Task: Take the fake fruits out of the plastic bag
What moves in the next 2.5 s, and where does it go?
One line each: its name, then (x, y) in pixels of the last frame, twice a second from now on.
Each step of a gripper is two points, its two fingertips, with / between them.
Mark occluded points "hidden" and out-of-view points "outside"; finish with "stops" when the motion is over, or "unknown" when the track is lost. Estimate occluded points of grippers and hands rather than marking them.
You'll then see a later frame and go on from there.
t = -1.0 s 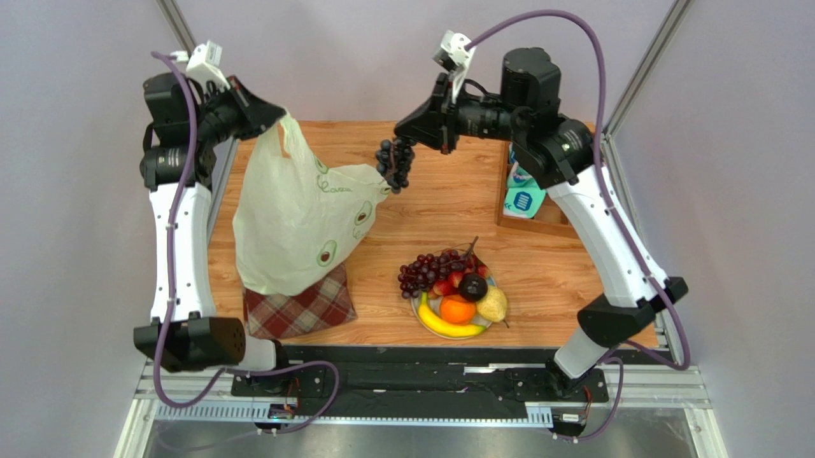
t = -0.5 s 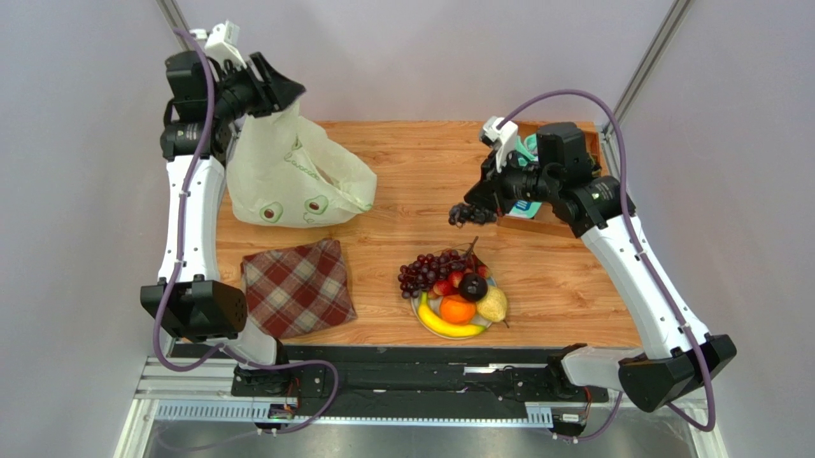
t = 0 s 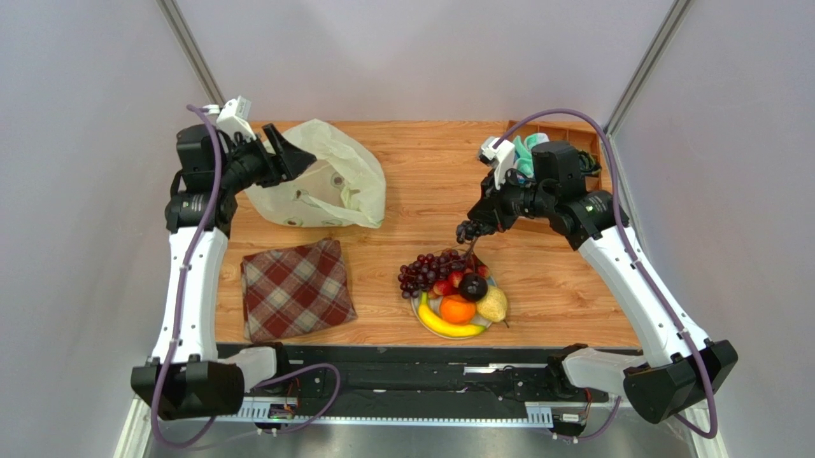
black grape bunch: (474, 230) (471, 245) (466, 259) (464, 274) (461, 289) (460, 289)
robot's left gripper: (295, 162)/(315, 156) (291, 172)/(311, 167) (280, 175)/(300, 168) (278, 176)/(297, 170) (280, 177)/(298, 170) (265, 178)/(295, 170)
robot's right gripper: (469, 214)/(469, 214) (468, 227)/(468, 226) (466, 239)/(466, 239) (462, 256)/(463, 255) (460, 270)/(471, 254) (506, 210)/(545, 202)

